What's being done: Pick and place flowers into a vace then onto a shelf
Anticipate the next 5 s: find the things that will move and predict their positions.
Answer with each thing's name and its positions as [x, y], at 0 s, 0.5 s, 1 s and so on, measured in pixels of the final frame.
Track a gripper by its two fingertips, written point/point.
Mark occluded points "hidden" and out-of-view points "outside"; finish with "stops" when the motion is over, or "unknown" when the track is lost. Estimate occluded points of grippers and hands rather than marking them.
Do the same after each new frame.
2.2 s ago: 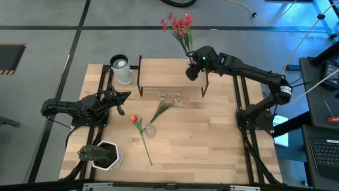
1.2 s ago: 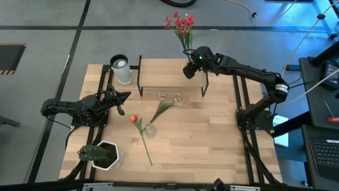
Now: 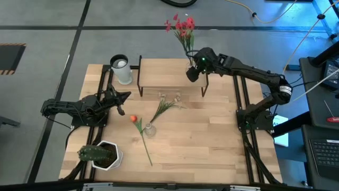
robot's left gripper: [131, 92]/[131, 92] [131, 92]/[131, 92] [131, 93]/[131, 93] [133, 97]/[133, 98] [138, 99]/[138, 102] [155, 105]/[156, 109] [161, 108]/[164, 111] [158, 112]/[161, 115] [157, 112]/[159, 115] stops
robot's right gripper: [189, 69]/[195, 64] [192, 70]/[198, 64] [203, 82]/[209, 76] [194, 92]/[198, 86] [194, 92]/[198, 87] [195, 98]/[199, 91] [203, 99]/[206, 92] stops

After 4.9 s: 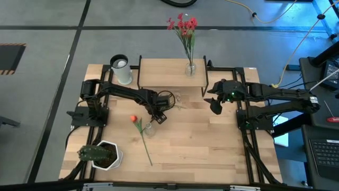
white flower bunch: [166, 106] [166, 106] [166, 106] [168, 107] [167, 107] [157, 105] [147, 103] [143, 104] [144, 107] [145, 110] [146, 112]
robot's left gripper: [154, 112]/[159, 117] [157, 109]/[161, 113] [157, 110]/[161, 115] [158, 112]/[159, 113] [168, 109]/[168, 109] [161, 84]/[161, 84] [149, 103]/[149, 103] [148, 114]/[147, 114] [146, 113]/[146, 114] [147, 113]/[147, 113] [147, 116]/[147, 116]

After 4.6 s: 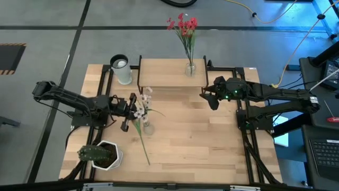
white flower bunch: [145, 110] [146, 112] [147, 114] [146, 113] [146, 112] [146, 112] [145, 110] [145, 110] [147, 110] [150, 109] [153, 108]
robot's left gripper: [147, 114]/[147, 114] [147, 116]/[147, 117] [146, 117]/[146, 117] [146, 114]/[146, 117] [146, 112]/[146, 118] [145, 111]/[145, 117] [140, 109]/[140, 115] [137, 119]/[137, 122] [139, 123]/[139, 123] [144, 123]/[144, 123] [144, 125]/[144, 125]

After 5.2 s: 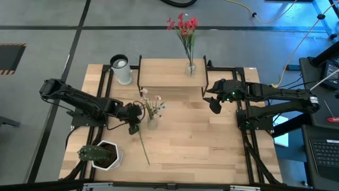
orange tulip: [139, 132] [139, 132] [139, 132] [139, 132] [139, 132] [138, 131] [136, 130] [135, 128] [134, 111] [134, 85] [138, 93]
robot's left gripper: [140, 122]/[140, 122] [140, 122]/[140, 122] [140, 121]/[141, 122] [133, 121]/[137, 122] [132, 122]/[136, 122] [133, 120]/[137, 119] [135, 118]/[137, 118] [140, 117]/[140, 117] [135, 100]/[135, 101] [132, 74]/[132, 74] [134, 85]/[134, 85]

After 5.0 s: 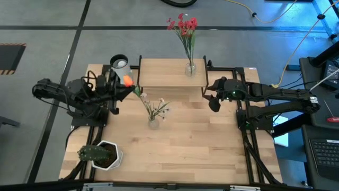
orange tulip: [138, 93] [138, 99] [142, 103] [150, 109] [152, 111] [151, 110] [151, 111] [149, 111] [147, 112] [148, 113] [153, 114]
robot's left gripper: [134, 85]/[134, 85] [135, 92]/[135, 92] [140, 97]/[140, 97] [150, 106]/[150, 106] [154, 108]/[155, 108] [152, 103]/[153, 108] [151, 104]/[152, 110] [147, 103]/[148, 110] [143, 107]/[144, 114] [142, 107]/[142, 113] [144, 111]/[144, 118]

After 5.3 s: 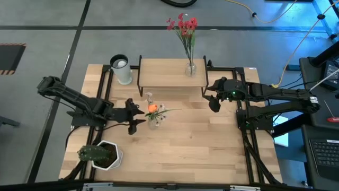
white flower bunch: [156, 112] [156, 112] [156, 112] [156, 109] [157, 99] [155, 66] [158, 50] [160, 49] stops
orange tulip: [153, 114] [153, 114] [153, 114] [154, 111] [154, 100] [154, 68] [157, 52] [159, 50] stops
small glass vase: [154, 124] [154, 124] [154, 124] [154, 123] [158, 117] [162, 87] [159, 72] [157, 70] stops
robot's left gripper: [145, 113]/[146, 120] [148, 115]/[149, 122] [151, 115]/[154, 121] [154, 115]/[156, 118] [158, 110]/[160, 113] [159, 74]/[161, 77] [159, 62]/[161, 65] [157, 60]/[159, 63] [157, 61]/[159, 64] [156, 59]/[159, 64] [150, 62]/[154, 68]

